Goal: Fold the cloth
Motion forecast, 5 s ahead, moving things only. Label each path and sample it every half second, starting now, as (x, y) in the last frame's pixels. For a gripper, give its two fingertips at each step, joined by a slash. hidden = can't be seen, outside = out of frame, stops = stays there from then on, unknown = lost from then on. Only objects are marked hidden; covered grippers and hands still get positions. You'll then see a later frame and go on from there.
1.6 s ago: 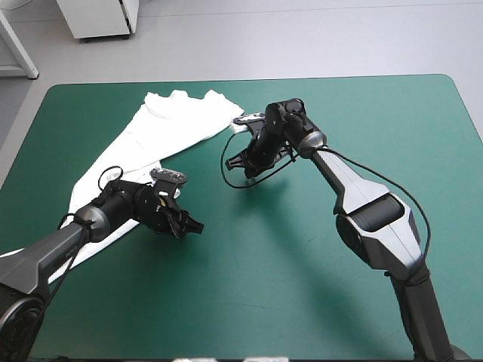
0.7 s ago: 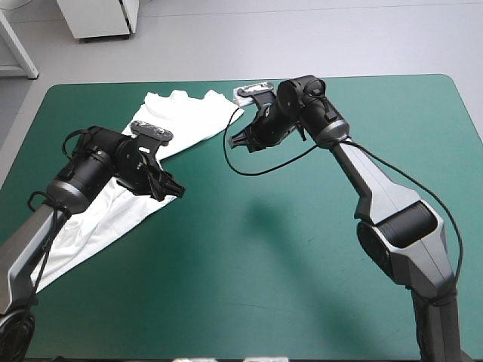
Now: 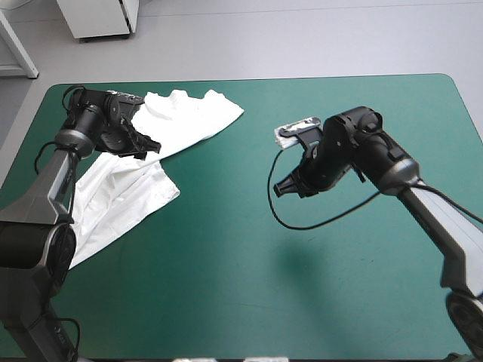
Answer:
white t-shirt: (132, 174) (136, 176) (140, 177) (181, 194) (234, 222) (256, 238) (260, 237) stops
left gripper: (124, 156)/(143, 159) (136, 163)/(149, 165) (148, 170)/(155, 171) (209, 197)/(213, 199) (279, 239)/(282, 242) (293, 261)/(297, 266) (261, 221)/(269, 230) (194, 187)/(207, 195) (118, 172)/(137, 177) (107, 197)/(127, 202) (121, 205)/(141, 210)
right gripper: (300, 197)/(318, 189) (316, 202)/(334, 194) (331, 207)/(350, 199) (335, 201)/(355, 194) (336, 192)/(356, 186) (336, 181)/(357, 175) (340, 163)/(362, 158) (344, 160)/(366, 155) (347, 166)/(370, 162) (367, 169)/(388, 168) (366, 170)/(387, 168)

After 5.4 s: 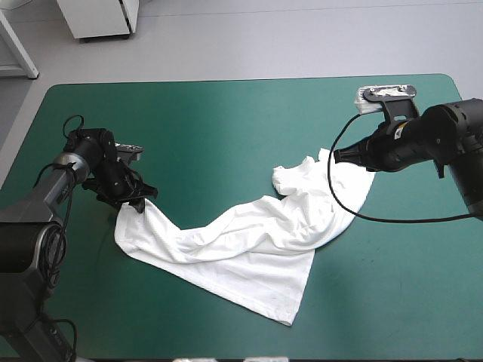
white t-shirt: (260, 237) (260, 237) (260, 237) (260, 237) (260, 237) (258, 235) (258, 210) (260, 149) (231, 226) (254, 225) (257, 229)
left gripper: (121, 208)/(141, 212) (130, 210)/(134, 211) (130, 210)/(134, 211) (130, 210)/(134, 211) (130, 210)/(134, 211) (131, 194)/(136, 195) (118, 130)/(123, 131) (58, 41)/(64, 43) (33, 19)/(39, 22) (121, 107)/(125, 108) (154, 145)/(160, 145)
right gripper: (366, 170)/(387, 168) (379, 164)/(398, 164) (370, 168)/(390, 168) (361, 172)/(381, 173) (362, 175)/(377, 176) (362, 175)/(366, 176) (381, 125)/(386, 126) (445, 66)/(450, 65) (458, 56)/(464, 54) (386, 134)/(391, 134) (345, 137)/(352, 137)

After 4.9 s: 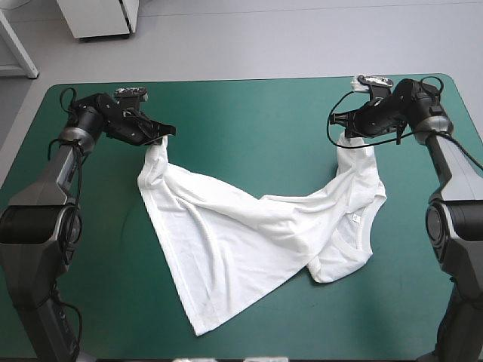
white t-shirt: (257, 229) (257, 229) (257, 229) (257, 229) (257, 229) (256, 229) (256, 228) (256, 228) (256, 228) (255, 225) (254, 151)
left gripper: (155, 143)/(160, 144) (147, 152)/(159, 152) (141, 150)/(156, 152) (135, 148)/(152, 152) (137, 161)/(155, 164) (144, 173)/(156, 175) (149, 172)/(152, 173) (149, 172)/(152, 173) (149, 172)/(152, 173) (148, 168)/(152, 170) (116, 89)/(120, 91)
right gripper: (346, 137)/(351, 137) (337, 141)/(358, 143) (352, 155)/(373, 157) (367, 170)/(388, 171) (373, 176)/(394, 178) (373, 180)/(394, 182) (363, 223)/(383, 224) (355, 252)/(376, 254) (355, 261)/(373, 263) (357, 249)/(363, 250) (378, 148)/(383, 148)

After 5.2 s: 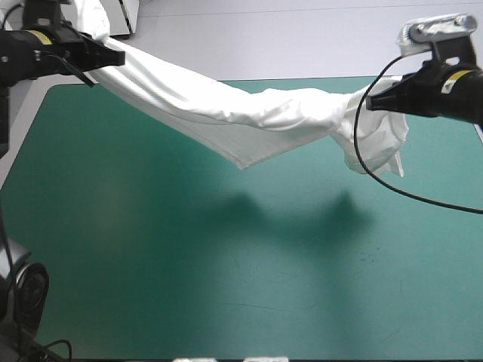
white t-shirt: (253, 110) (259, 139) (265, 168) (270, 194) stops
left gripper: (97, 45)/(102, 48) (110, 73)/(115, 76) (123, 101)/(127, 104) (135, 128)/(140, 130) (148, 142)/(152, 143) (154, 147)/(160, 149) (147, 137)/(157, 139) (140, 126)/(155, 130) (145, 140)/(161, 143) (155, 149)/(163, 150) (158, 150)/(162, 151)
right gripper: (389, 92)/(395, 91) (382, 103)/(387, 102) (374, 114)/(379, 113) (365, 125)/(371, 124) (351, 136)/(357, 135) (342, 141)/(350, 140) (342, 134)/(355, 135) (342, 126)/(360, 129) (343, 139)/(362, 142) (340, 145)/(360, 148) (313, 187)/(333, 187)

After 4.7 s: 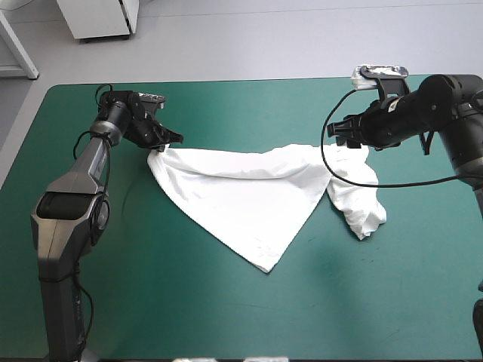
white t-shirt: (269, 191) (269, 191) (269, 191) (269, 191) (269, 191) (265, 184) (254, 164) (234, 121) (221, 100) (195, 114) (204, 111)
left gripper: (158, 150)/(162, 151) (158, 150)/(162, 151) (158, 150)/(162, 151) (158, 150)/(162, 151) (158, 150)/(162, 151) (154, 142)/(159, 143) (143, 113)/(147, 115) (103, 34)/(108, 36) (74, 0)/(80, 2) outside outside
right gripper: (338, 145)/(358, 148) (300, 210)/(320, 208) (266, 256)/(286, 251) (253, 273)/(271, 267) (261, 274)/(271, 269) (262, 247)/(267, 245) (266, 185)/(270, 182) (316, 59)/(321, 57) (361, 2)/(366, 0) outside outside

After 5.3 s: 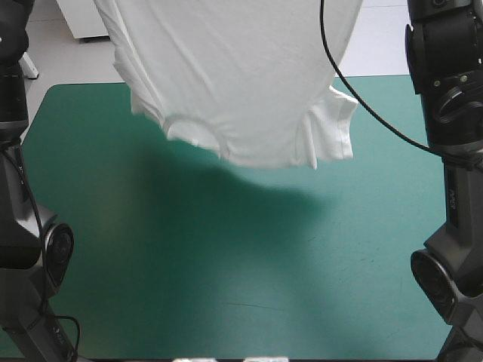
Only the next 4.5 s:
white t-shirt: (232, 57) (240, 49) (236, 99) (236, 131) (234, 182) (232, 205) (231, 212) (229, 219) stops
left gripper: outside outside (146, 57)/(151, 59) (138, 144)/(143, 145) (127, 248)/(132, 250) (118, 259)/(125, 261) (110, 226)/(121, 230) (102, 194)/(118, 198) (101, 224)/(117, 228) (105, 275)/(116, 279)
right gripper: outside outside (300, 84)/(305, 83) (317, 171)/(322, 170) (343, 275)/(348, 276) (353, 286)/(362, 288) (356, 254)/(370, 257) (360, 222)/(379, 226) (362, 224)/(383, 228) (363, 226)/(383, 230)

